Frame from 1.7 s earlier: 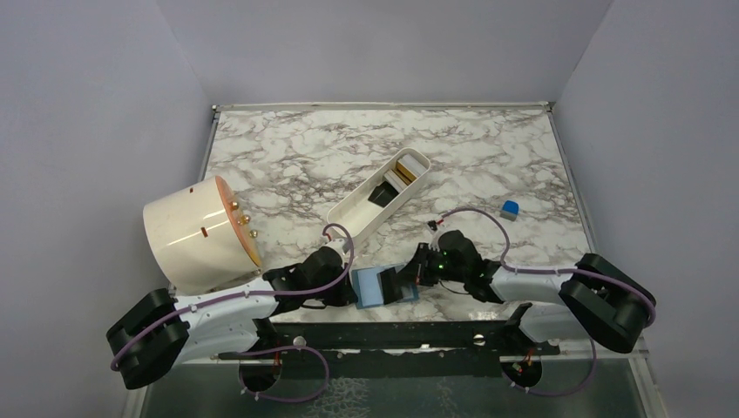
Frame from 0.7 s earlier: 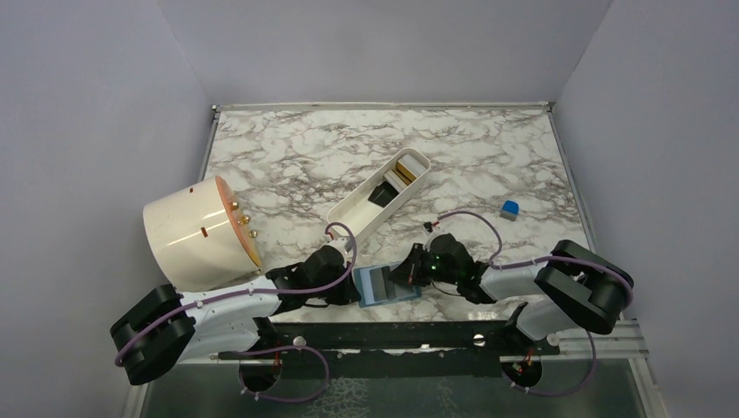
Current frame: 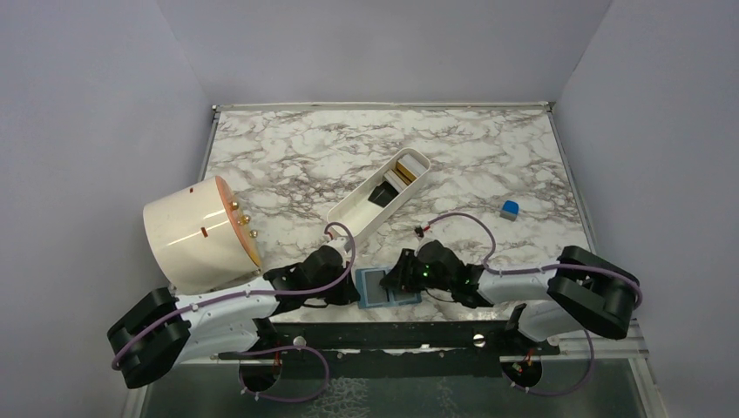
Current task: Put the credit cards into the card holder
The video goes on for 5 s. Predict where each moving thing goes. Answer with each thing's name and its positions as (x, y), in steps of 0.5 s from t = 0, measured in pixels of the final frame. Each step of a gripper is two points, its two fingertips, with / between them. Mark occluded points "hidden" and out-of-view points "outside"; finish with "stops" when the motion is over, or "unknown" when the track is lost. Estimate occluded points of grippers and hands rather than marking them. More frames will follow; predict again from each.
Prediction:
robot's left gripper: (359, 296)/(360, 296) (350, 281)/(365, 284) (341, 265)/(368, 271) (326, 249)/(355, 258) (319, 247)/(349, 255) (319, 247)/(349, 255) (319, 247)/(349, 255) (320, 247)/(350, 255) (322, 249)/(350, 256) (335, 260)/(359, 265) (353, 246)/(373, 249)
robot's right gripper: (381, 281)/(388, 282) (381, 254)/(396, 250) (377, 192)/(394, 184) (380, 184)/(395, 173) (391, 179)/(399, 171) (395, 172)/(398, 169) (396, 170)/(397, 169) (394, 165)/(395, 164) (393, 167)/(394, 167) (388, 176)/(389, 175) (376, 179)/(377, 178)

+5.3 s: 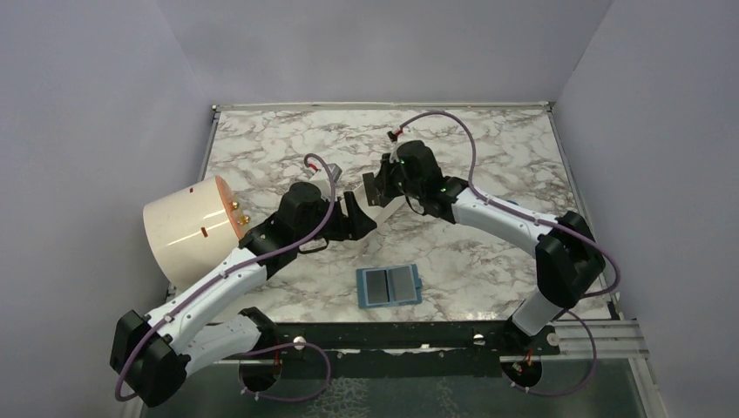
black credit card: (371, 189) (378, 208) (381, 222) (377, 234) (372, 248) (374, 267) (376, 286) stops
robot's left gripper: (358, 222)/(375, 223) (364, 219)/(377, 218) (369, 230)/(376, 229) (373, 236)/(373, 236) (368, 252)/(368, 252) (366, 274)/(366, 274) (374, 290)/(374, 290) stops
robot's right gripper: (374, 182)/(375, 182) (383, 207)/(384, 207) (389, 216)/(390, 216) (387, 226)/(388, 226) (395, 244)/(403, 244) (410, 268)/(420, 269) (414, 277)/(419, 277) stops

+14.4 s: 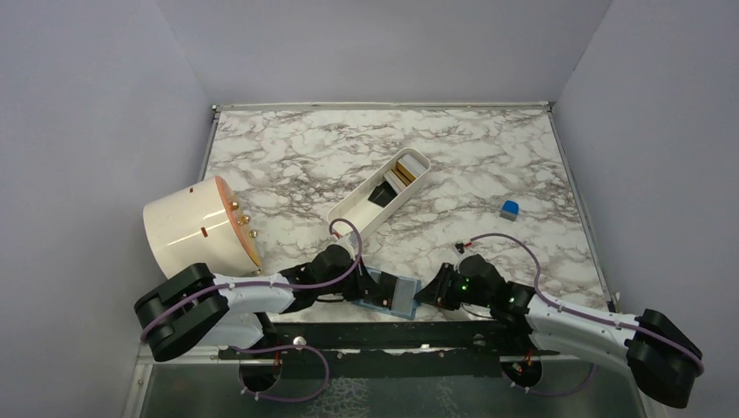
blue card holder: (387, 293) (386, 293) (386, 293) (383, 292) (380, 289) (375, 287) (375, 283) (376, 285) stops
robot's left gripper: (383, 290)/(383, 290) (384, 294)/(384, 294) (388, 294)/(388, 294) (380, 290)/(389, 289) (377, 287)/(389, 287) (371, 283)/(385, 284) (368, 275)/(385, 277) (368, 277)/(385, 279) (379, 283)/(389, 284) (378, 275)/(392, 275) (346, 282)/(361, 279)
robot's right gripper: (415, 296)/(419, 298) (416, 298)/(419, 299) (413, 297)/(415, 297) (415, 295)/(417, 296) (412, 292)/(414, 293) (411, 288)/(412, 289) (407, 285)/(410, 286) (402, 282)/(406, 283) (400, 273)/(403, 274) (402, 258)/(410, 259) (377, 276)/(384, 275)

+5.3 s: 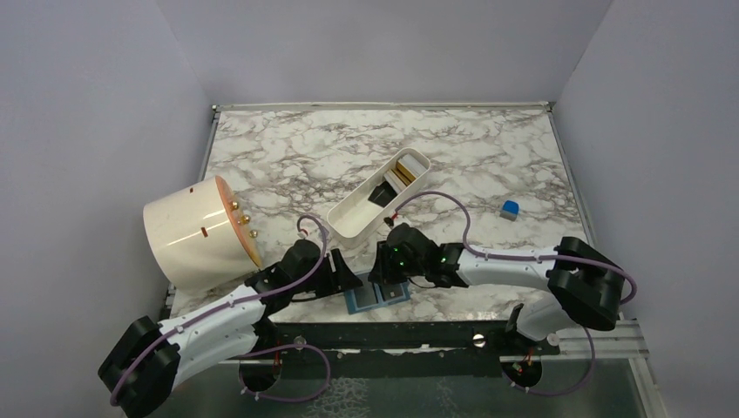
black credit card: (364, 292) (363, 293) (362, 293) (361, 293) (360, 293) (360, 293) (359, 293) (375, 293) stops
robot's left gripper: (348, 286)/(361, 282) (351, 282)/(365, 278) (353, 283)/(365, 278) (348, 287)/(362, 282) (350, 285)/(363, 280) (350, 286)/(363, 281) (350, 286)/(363, 280) (355, 282)/(367, 277) (361, 275)/(372, 270) (365, 277)/(376, 272) (374, 292)/(386, 289)
robot's right gripper: (370, 278)/(376, 277) (370, 283)/(375, 282) (370, 284)/(373, 283) (369, 284)/(373, 284) (369, 284)/(372, 284) (369, 284)/(372, 284) (367, 285)/(371, 285) (363, 286)/(367, 286) (364, 284)/(368, 283) (379, 277)/(386, 275) (399, 261)/(407, 260)

